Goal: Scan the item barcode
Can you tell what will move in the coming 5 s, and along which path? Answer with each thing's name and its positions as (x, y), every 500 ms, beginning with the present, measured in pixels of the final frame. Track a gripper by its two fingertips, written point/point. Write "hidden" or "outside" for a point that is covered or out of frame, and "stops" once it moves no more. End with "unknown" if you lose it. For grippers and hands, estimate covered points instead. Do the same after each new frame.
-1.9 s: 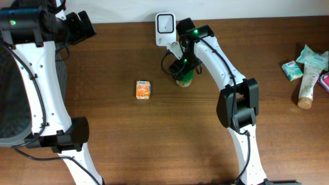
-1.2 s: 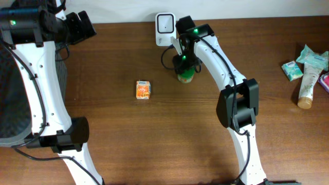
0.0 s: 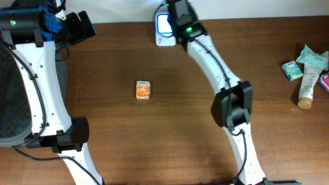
green-lidded jar: hidden (301, 52) (280, 51) stops
small orange packet: (143, 90) (143, 90) (143, 90) (143, 90) (143, 90) (143, 90) (154, 89) (167, 86) (181, 82) (185, 78) hidden
robot's right gripper: (180, 14)/(191, 7) (295, 39)/(310, 43) (281, 41)/(298, 49) (183, 39)/(202, 41) (132, 92)/(148, 90) (132, 95)/(144, 91) (146, 90)/(149, 89) (165, 73)/(165, 73) (200, 70)/(208, 75) (190, 84)/(193, 84) (185, 20)/(185, 20)

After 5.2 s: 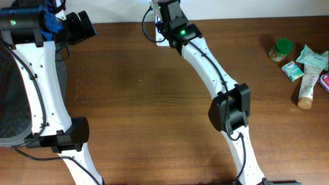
robot's left gripper: (62, 45)/(90, 31) (62, 45)/(90, 31) (62, 45)/(90, 31) (62, 45)/(90, 31) (62, 45)/(90, 31) (62, 45)/(90, 31) (62, 45)/(90, 31) (62, 45)/(90, 31) (62, 45)/(90, 31) (62, 45)/(90, 31) (69, 45)/(100, 35)
robot's right gripper: (168, 15)/(169, 15) (282, 31)/(282, 31) (307, 54)/(325, 65) (305, 54)/outside (257, 125)/(285, 139) (248, 116)/(275, 127) (244, 121)/(276, 119) (230, 113)/(257, 109) stops

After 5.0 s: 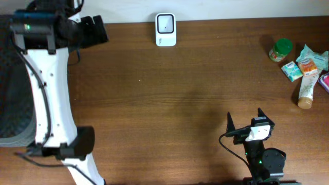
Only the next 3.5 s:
robot's left gripper: (69, 45)/(100, 35) (85, 78)/(116, 79) (87, 113)/(117, 118) (78, 119)/(107, 118) (76, 120)/(104, 117) stops

